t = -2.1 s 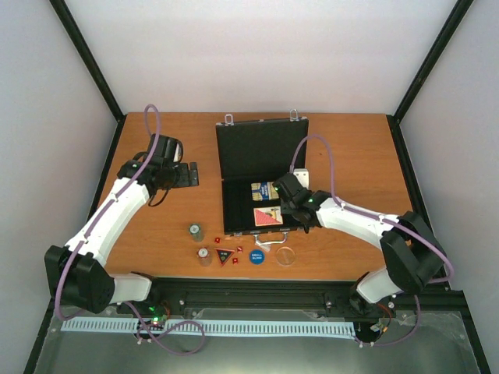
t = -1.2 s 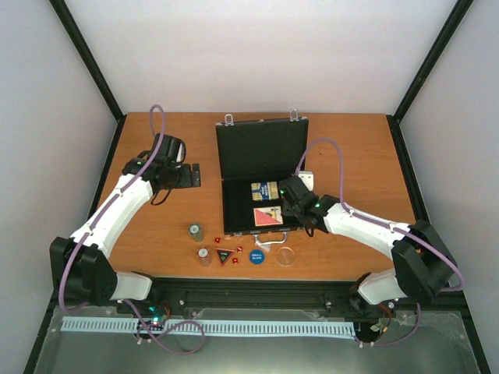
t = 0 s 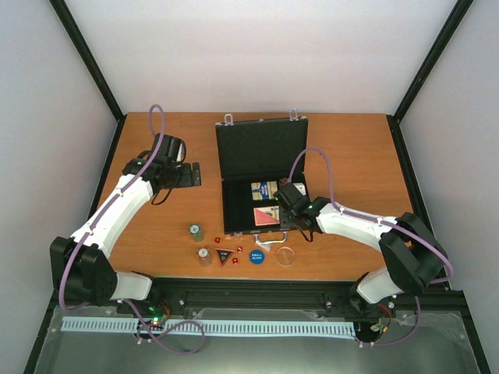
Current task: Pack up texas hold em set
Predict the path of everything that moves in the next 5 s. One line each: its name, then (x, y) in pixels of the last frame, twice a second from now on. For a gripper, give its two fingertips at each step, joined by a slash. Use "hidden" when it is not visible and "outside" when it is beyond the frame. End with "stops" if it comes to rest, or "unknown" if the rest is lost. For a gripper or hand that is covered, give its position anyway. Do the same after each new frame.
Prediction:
robot's left gripper: (170, 179)/(199, 176) (170, 179)/(199, 175) (170, 180)/(199, 176) (169, 180)/(198, 177) (169, 180)/(198, 176) (168, 180)/(198, 177) (169, 178)/(198, 175) (168, 172)/(197, 168) (163, 167)/(194, 163) (160, 168)/(191, 165) (160, 171)/(191, 167)
robot's right gripper: (284, 215)/(298, 215) (271, 207)/(300, 206) (260, 209)/(287, 208) (263, 223)/(290, 222) (266, 224)/(293, 224) (266, 217)/(293, 217) (265, 208)/(293, 207) (252, 233)/(278, 222) (243, 252)/(260, 241) (231, 254)/(244, 246) (235, 254)/(246, 247)

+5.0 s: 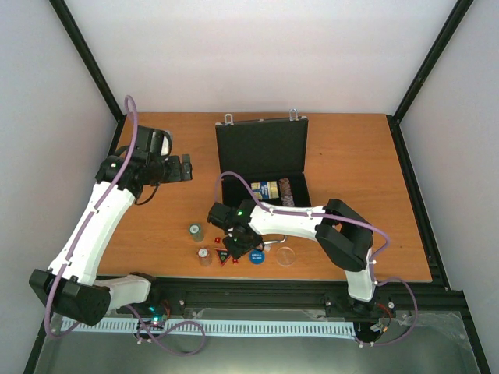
robot's right gripper: (235, 254)/(246, 247) (237, 254)/(245, 249) (240, 254)/(244, 251) (241, 246)/(245, 244) (257, 200)/(261, 199) (258, 203)/(262, 202) (255, 206)/(261, 204) (246, 198)/(256, 195) (214, 235)/(226, 228) (211, 246)/(222, 238) (211, 250)/(222, 242)

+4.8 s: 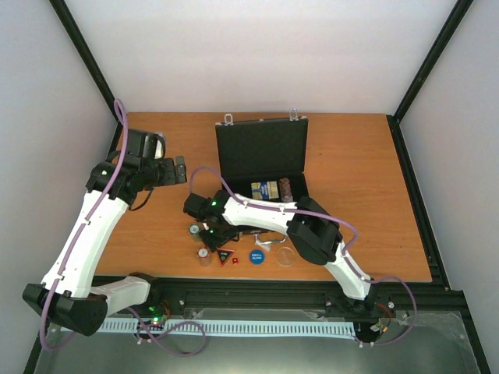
robot's left gripper: (153, 173)/(185, 168) (152, 173)/(184, 169) (152, 174)/(185, 171) (152, 174)/(185, 171) (154, 175)/(186, 171) (155, 177)/(187, 173) (155, 178)/(187, 174) (156, 178)/(188, 174) (157, 178)/(189, 174) (158, 182)/(189, 177) (158, 183)/(189, 179)
robot's right gripper: (211, 249)/(222, 242) (210, 247)/(220, 241) (215, 244)/(218, 242) (222, 223)/(225, 221) (259, 203)/(262, 201) (261, 204)/(265, 202) (262, 205)/(267, 203) (258, 198)/(271, 194) (235, 242)/(259, 225) (227, 262)/(246, 245) (228, 265)/(241, 253)

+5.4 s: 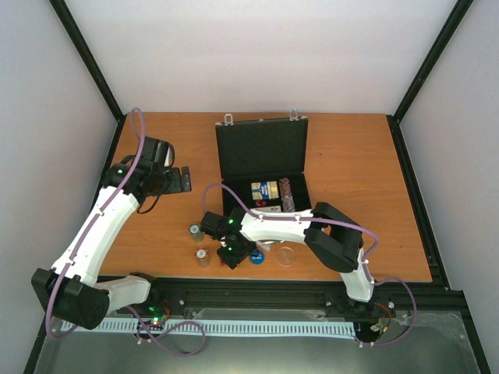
robot's left gripper: (158, 185)/(189, 180) (158, 185)/(189, 181) (157, 184)/(188, 180) (156, 184)/(188, 180) (155, 181)/(186, 177) (155, 177)/(187, 173) (156, 175)/(188, 168) (153, 178)/(183, 167) (146, 184)/(176, 169) (139, 181)/(171, 169) (143, 176)/(175, 166)
robot's right gripper: (230, 265)/(240, 256) (235, 261)/(239, 257) (247, 225)/(251, 223) (264, 206)/(268, 204) (267, 203)/(271, 202) (269, 203)/(278, 199) (259, 194)/(285, 184) (260, 192)/(286, 181) (257, 199)/(283, 187) (227, 232)/(249, 214) (195, 259)/(215, 235)

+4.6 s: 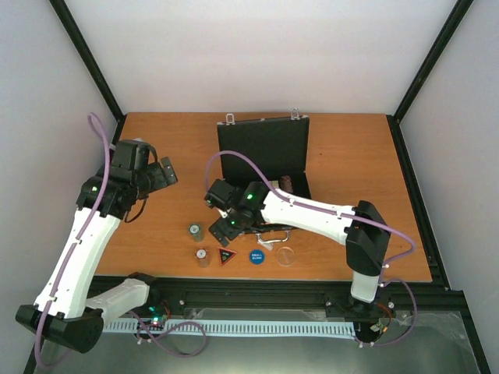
orange-red poker chip stack: (202, 257) hidden hidden hidden hidden hidden hidden hidden hidden (246, 199) (246, 198)
robot's left gripper: (139, 180)/(170, 168) (141, 177)/(174, 168) (134, 177)/(168, 169) (132, 178)/(167, 171) (132, 178)/(167, 171) (133, 180)/(167, 172) (135, 180)/(169, 173) (142, 182)/(175, 175) stops
robot's right gripper: (218, 237)/(240, 217) (193, 263)/(212, 239) (195, 268)/(209, 251) (195, 265)/(206, 253) (203, 261)/(210, 252) (235, 216)/(245, 209) (244, 186)/(253, 181) (242, 183)/(251, 178) (240, 183)/(249, 179) (235, 194)/(252, 185) (231, 189)/(255, 176)

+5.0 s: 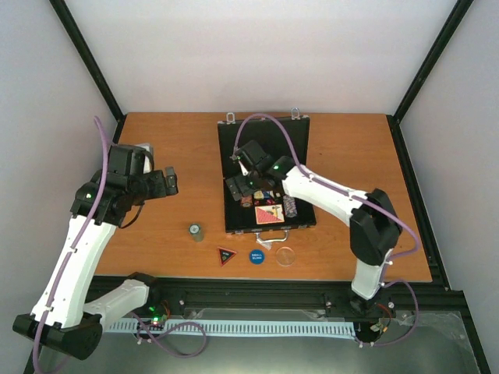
robot's right gripper: (231, 189)/(256, 176) (229, 219)/(252, 209) (225, 222)/(247, 214) (222, 210)/(245, 201) (225, 212)/(249, 201) (255, 248)/(279, 233) (248, 262)/(270, 244) (247, 265)/(267, 250) (247, 264)/(266, 249) (251, 260)/(263, 251) (252, 259)/(263, 250)

